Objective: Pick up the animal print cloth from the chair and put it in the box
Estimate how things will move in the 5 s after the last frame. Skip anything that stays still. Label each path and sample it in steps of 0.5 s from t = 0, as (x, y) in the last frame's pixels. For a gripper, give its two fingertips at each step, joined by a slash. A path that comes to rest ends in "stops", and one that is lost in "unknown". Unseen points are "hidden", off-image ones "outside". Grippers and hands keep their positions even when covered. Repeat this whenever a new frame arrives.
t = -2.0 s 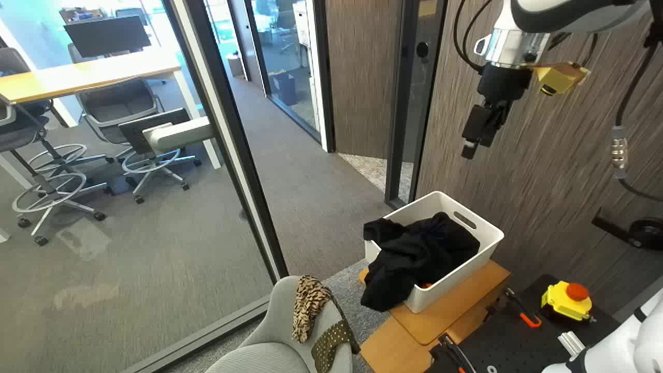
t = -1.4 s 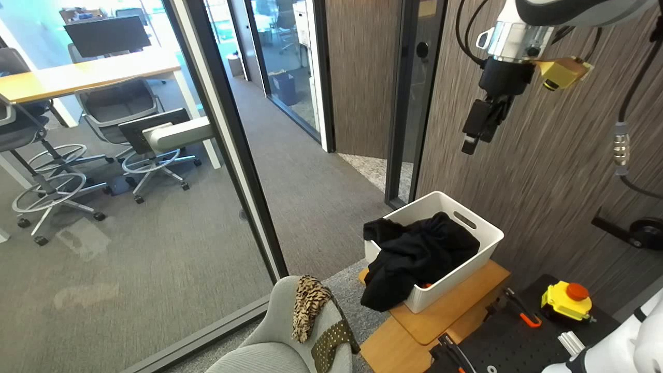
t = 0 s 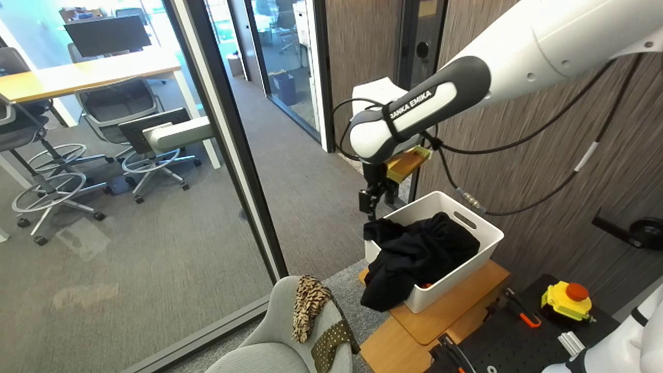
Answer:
gripper: (390, 203)/(374, 220) (362, 208)/(349, 230) (324, 224)/(320, 248) (303, 262)/(310, 286) (292, 297)/(307, 318) (292, 308)/(311, 327) (297, 293)/(315, 311) (297, 290)/(314, 307) (299, 293)/(316, 309) (302, 296)/(316, 308) (308, 301)/(312, 305)

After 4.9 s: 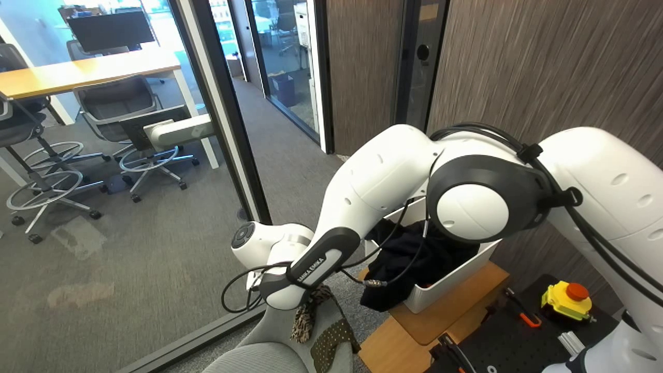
animal print cloth: (309, 307) (310, 306) (311, 305) (331, 280) (371, 227) (398, 219) (425, 211) (434, 216) (426, 219) (424, 222) (425, 224)
gripper: (307, 301)/(313, 305) (309, 302)/(312, 304) (313, 297)/(316, 299) (338, 261)/(341, 263) (380, 205)/(382, 207) (408, 181)/(409, 184) (441, 179)/(441, 182) (444, 194)/(443, 197) (425, 206)/(424, 209) (419, 213)/(418, 215) (421, 213)/(416, 221)

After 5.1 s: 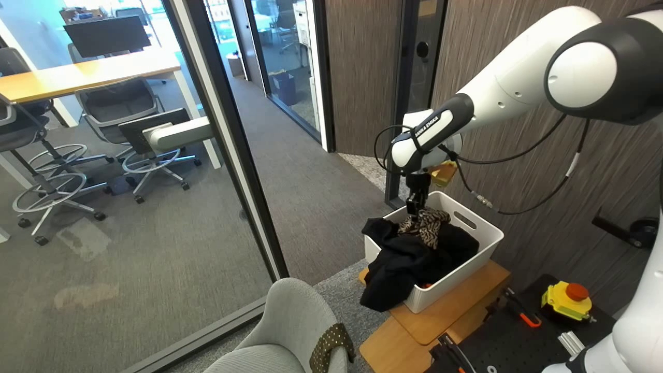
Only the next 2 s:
gripper: (421, 213)/(416, 221) (435, 208)/(419, 222) (453, 200)/(427, 213) (479, 200)/(445, 215) (499, 211)/(466, 227)

